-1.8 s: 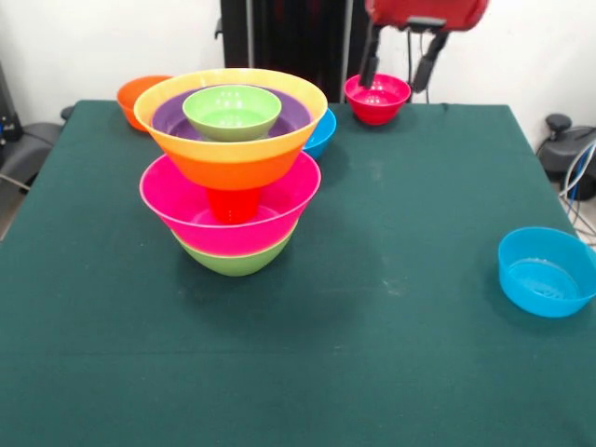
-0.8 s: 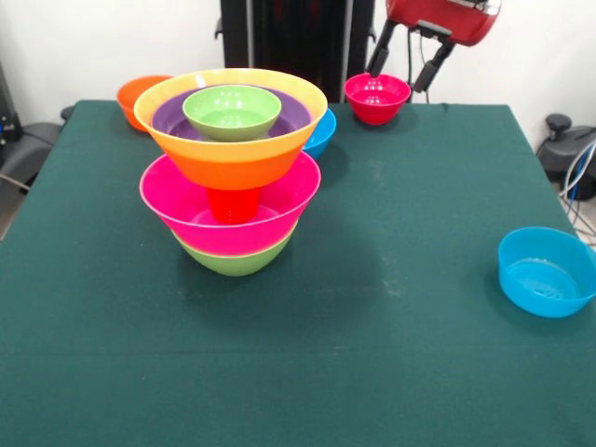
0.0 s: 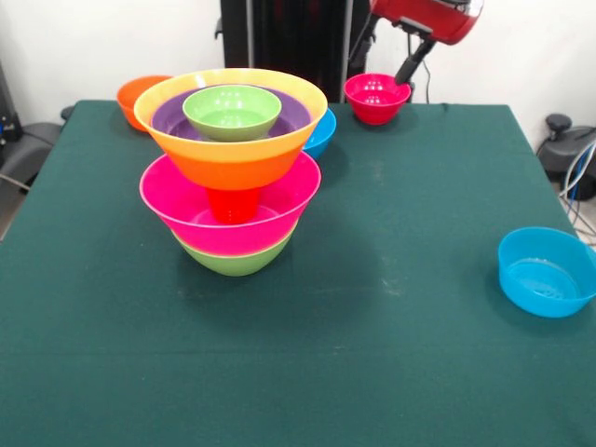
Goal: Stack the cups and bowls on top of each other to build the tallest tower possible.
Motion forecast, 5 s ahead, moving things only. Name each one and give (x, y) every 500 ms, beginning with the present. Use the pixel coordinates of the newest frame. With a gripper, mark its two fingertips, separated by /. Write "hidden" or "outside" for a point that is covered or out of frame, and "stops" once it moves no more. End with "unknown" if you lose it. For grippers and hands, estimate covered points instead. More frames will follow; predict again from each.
red robot gripper: (353, 65)/(398, 83) (346, 73)/(387, 92) (335, 91)/(374, 113) (328, 87)/(365, 110) (318, 78)/(353, 100) (311, 84)/(343, 106) (306, 97)/(337, 121) (302, 102)/(334, 127) (297, 104)/(327, 129) stops

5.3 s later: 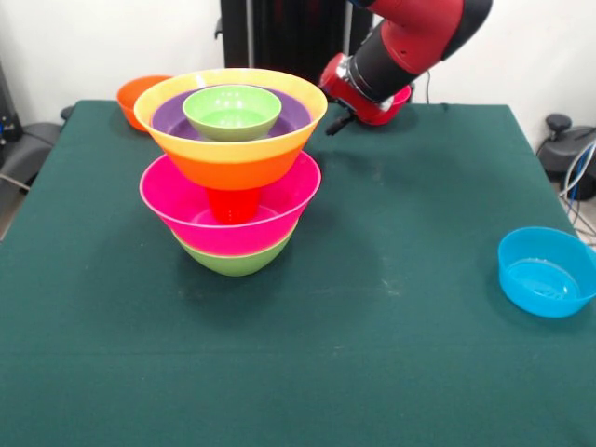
red robot gripper: (298, 107)/(328, 133) (302, 106)/(332, 133) (303, 106)/(333, 133) (304, 106)/(333, 133) (303, 108)/(333, 135) (299, 109)/(329, 137) (293, 110)/(321, 138) (296, 117)/(313, 135) (300, 122)/(310, 133) (301, 119)/(312, 131) (304, 98)/(315, 107)

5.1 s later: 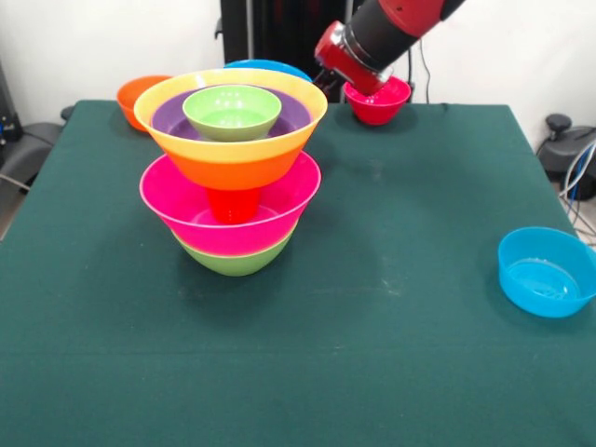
glossy blue bowl: (264, 96) (263, 69) (263, 52) (272, 27) (285, 2) hidden hidden hidden hidden hidden hidden
red robot gripper: (304, 93)/(316, 101) (307, 70)/(318, 76) (309, 52)/(319, 59) (314, 36)/(324, 44) outside outside outside outside outside outside outside

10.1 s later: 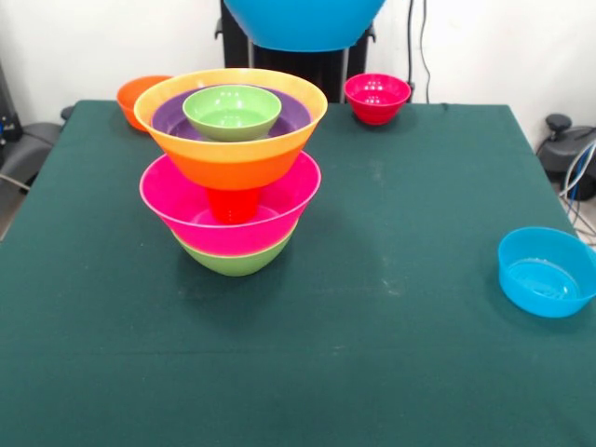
glossy blue bowl: (304, 7) (274, 9) (247, 22) (226, 36) (204, 36) (190, 23) (186, 20) (189, 27) (192, 36) stops
red robot gripper: outside outside outside (296, 5)/(314, 24) (273, 8)/(291, 27) (263, 0)/(280, 13) (257, 0)/(274, 10) (256, 3)/(273, 20) (257, 15)/(274, 32) stops

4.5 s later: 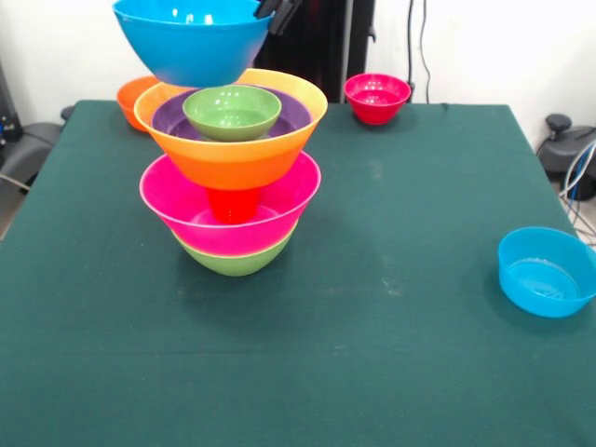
glossy blue bowl: (193, 38) (191, 40) (199, 55) (212, 68) (211, 66) (203, 59) (210, 57) (224, 54) (231, 55) (233, 53) (233, 50)
red robot gripper: (257, 17)/(274, 34) (255, 19)/(272, 34) (264, 35)/(280, 50) (274, 53)/(290, 66) (273, 52)/(288, 65) (265, 47)/(281, 60) (272, 44)/(287, 57) (285, 42)/(301, 55) (294, 42)/(309, 54) (295, 39)/(311, 52) (296, 34)/(312, 47)

